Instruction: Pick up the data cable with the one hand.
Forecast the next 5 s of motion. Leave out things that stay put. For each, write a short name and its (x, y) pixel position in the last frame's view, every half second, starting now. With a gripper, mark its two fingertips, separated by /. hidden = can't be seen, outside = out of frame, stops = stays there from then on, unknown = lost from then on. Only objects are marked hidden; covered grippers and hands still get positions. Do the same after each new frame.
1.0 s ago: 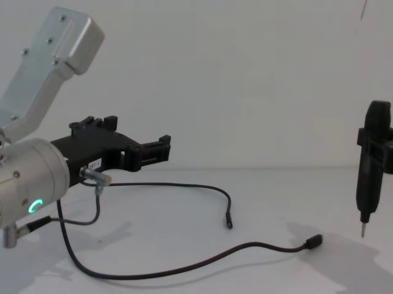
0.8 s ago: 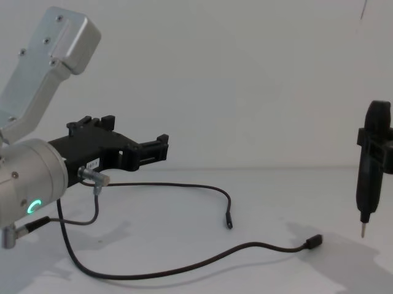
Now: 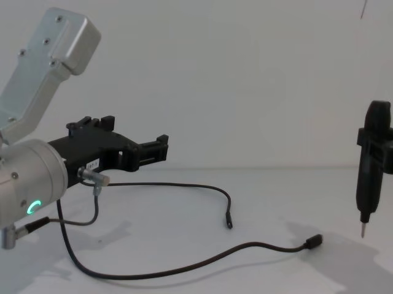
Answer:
black test pen: (372, 162) (372, 162) (372, 162) (372, 162) (372, 162) (372, 162) (372, 162) (372, 162) (372, 162) (373, 160) (375, 151)
left gripper: (163, 141)/(109, 122) (163, 141)/(109, 122) (163, 141)/(109, 122) (161, 148)/(110, 125) (164, 161)/(119, 132) (195, 181)/(154, 151) (221, 208)/(181, 177) (245, 230)/(205, 198) (257, 252)/(218, 219) (255, 257)/(227, 231) (248, 251)/(231, 235)
right gripper: (362, 137)/(376, 135) (362, 137)/(376, 135) (362, 137)/(376, 135) (362, 137)/(376, 135) (362, 137)/(376, 135) (362, 137)/(376, 135) (362, 137)/(376, 135) (362, 137)/(376, 135) (362, 137)/(376, 135) (363, 135)/(376, 133) (365, 127)/(379, 125)

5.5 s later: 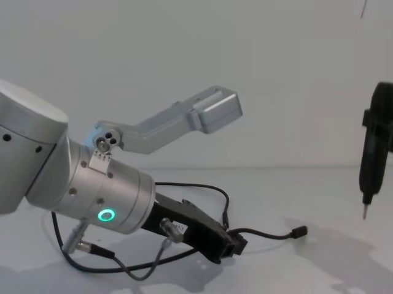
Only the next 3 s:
black data cable: (162, 229) (162, 217) (161, 209) stops
black test pen: (377, 143) (376, 115) (371, 100) (356, 101) (345, 104) (339, 109) (334, 114)
left gripper: (242, 245)/(235, 238) (235, 223)/(229, 216) (230, 207)/(225, 201) (229, 205)/(224, 198) stops
right gripper: (367, 118)/(381, 116) (369, 89)/(382, 89) (366, 74)/(378, 75) (351, 75)/(363, 76) (341, 79)/(353, 79) (334, 84)/(346, 85) (330, 89)/(341, 89)

